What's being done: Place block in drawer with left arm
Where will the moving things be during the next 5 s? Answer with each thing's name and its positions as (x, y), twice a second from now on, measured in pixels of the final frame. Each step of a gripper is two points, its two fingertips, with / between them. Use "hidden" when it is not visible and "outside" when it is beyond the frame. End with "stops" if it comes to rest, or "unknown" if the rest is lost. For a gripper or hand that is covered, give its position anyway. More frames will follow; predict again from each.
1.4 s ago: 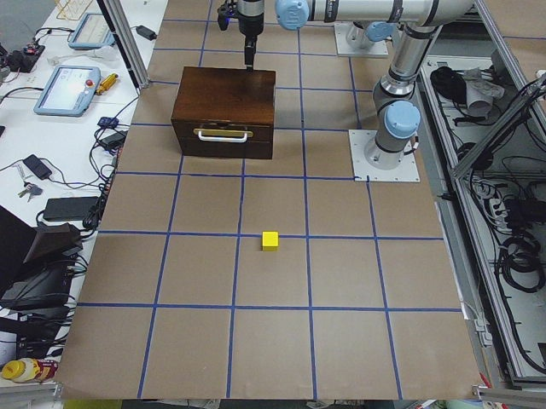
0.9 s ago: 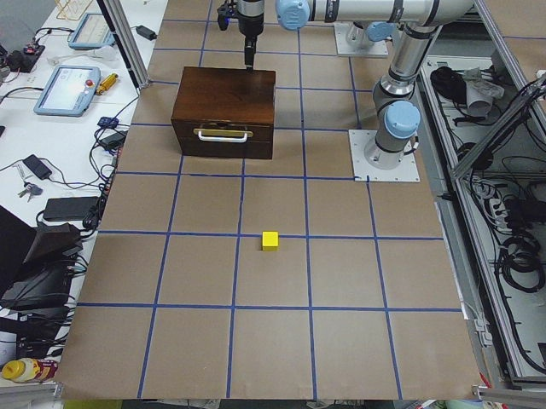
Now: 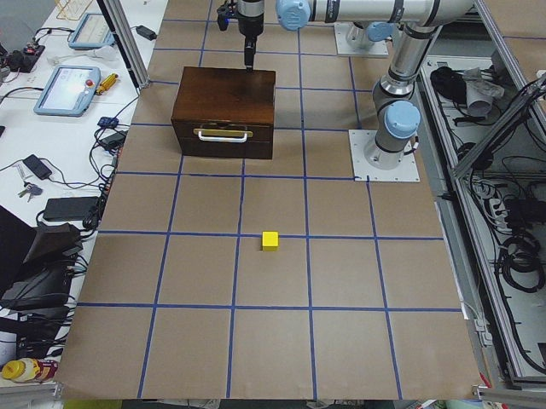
robot's left gripper: (250, 73)/(253, 56) (246, 87)/(248, 69) (248, 126)/(245, 106) (248, 156)/(245, 134) (232, 178)/(230, 154) (222, 179)/(221, 155) (218, 169)/(218, 144) (217, 161)/(218, 137) (219, 161)/(220, 137) (220, 164)/(221, 140) (220, 167)/(221, 144)

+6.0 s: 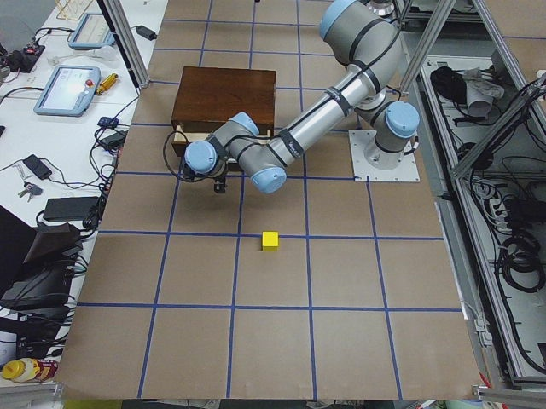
wooden drawer with white handle: (223, 135) (222, 141) (222, 146) stops
robot's left gripper: (225, 185)/(224, 161) (227, 192)/(225, 168) (227, 197)/(226, 172) (229, 201)/(227, 176) (228, 196)/(227, 170) (243, 165)/(243, 138) (257, 133)/(256, 107) (252, 99)/(249, 78) (246, 80)/(245, 62) (239, 79)/(241, 60) (243, 77)/(245, 59)

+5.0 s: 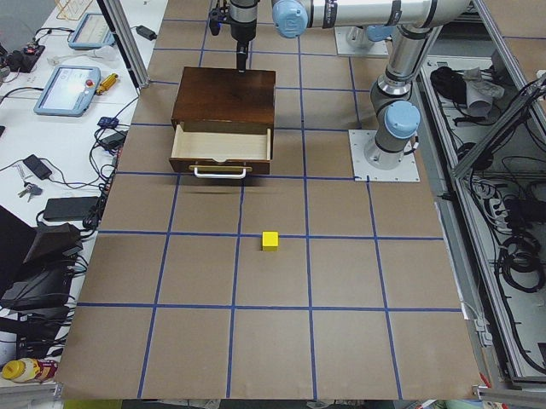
robot's left gripper: (243, 76)/(245, 59) (245, 77)/(247, 60) (243, 82)/(247, 64) (243, 107)/(252, 88) (250, 146)/(265, 126) (251, 184)/(274, 167) (256, 219)/(282, 210) (257, 233)/(283, 231) (260, 238)/(285, 237) (259, 242)/(284, 242) (260, 245)/(283, 244)

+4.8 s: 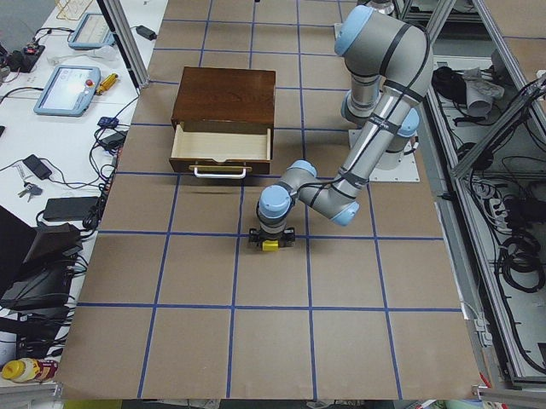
yellow block: (270, 241) (271, 242) (271, 242) (259, 228) (242, 208) (230, 180) (220, 149) (220, 143) (222, 145) (225, 147) (226, 148)
robot's left gripper: (259, 244)/(284, 244) (264, 246)/(278, 245) (263, 246)/(278, 245) (260, 244)/(275, 243) (241, 222)/(258, 222) (216, 176)/(233, 177) (210, 147)/(226, 147) (220, 150)/(234, 149) (221, 151)/(236, 151) (222, 135)/(248, 134) (238, 115)/(264, 110)

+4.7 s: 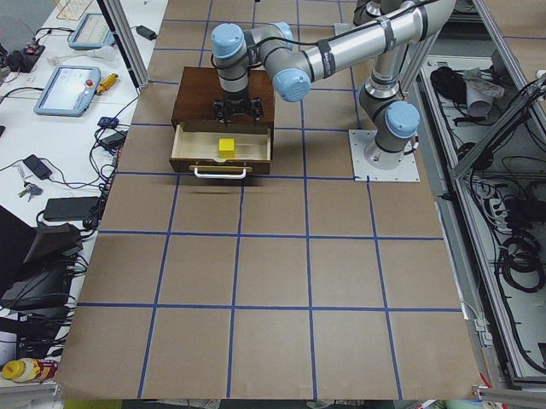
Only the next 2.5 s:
robot's left gripper: (228, 127)/(254, 125) (242, 111)/(267, 102) (244, 95)/(259, 80) (251, 76)/(256, 60) (256, 69)/(257, 53) (257, 68)/(258, 52)

